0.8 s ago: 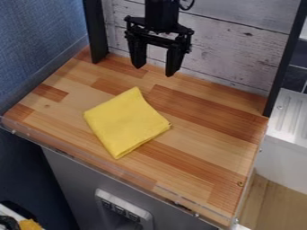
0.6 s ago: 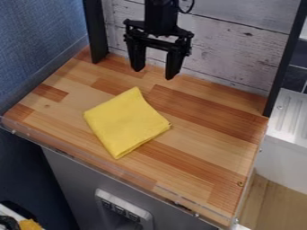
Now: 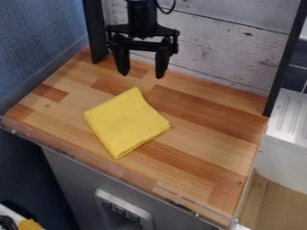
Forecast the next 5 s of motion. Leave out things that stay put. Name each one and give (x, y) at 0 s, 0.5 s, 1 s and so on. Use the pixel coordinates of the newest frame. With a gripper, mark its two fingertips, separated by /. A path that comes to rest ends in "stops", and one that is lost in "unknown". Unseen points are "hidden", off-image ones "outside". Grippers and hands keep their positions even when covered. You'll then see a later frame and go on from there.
yellow folded cloth: (126, 122) (126, 122) (126, 122) (126, 122) (126, 122) (125, 121) (122, 120) (124, 107) (126, 102) (153, 104) (178, 114)
black robot gripper: (124, 75)/(159, 79) (115, 83)/(147, 83) (116, 93)/(131, 93) (119, 107)/(126, 107) (123, 118)/(129, 118) (125, 121)/(130, 121) (124, 122)/(129, 122) (127, 109)/(131, 110) (127, 102)/(135, 104) (129, 88)/(152, 95) (136, 85)/(170, 96)

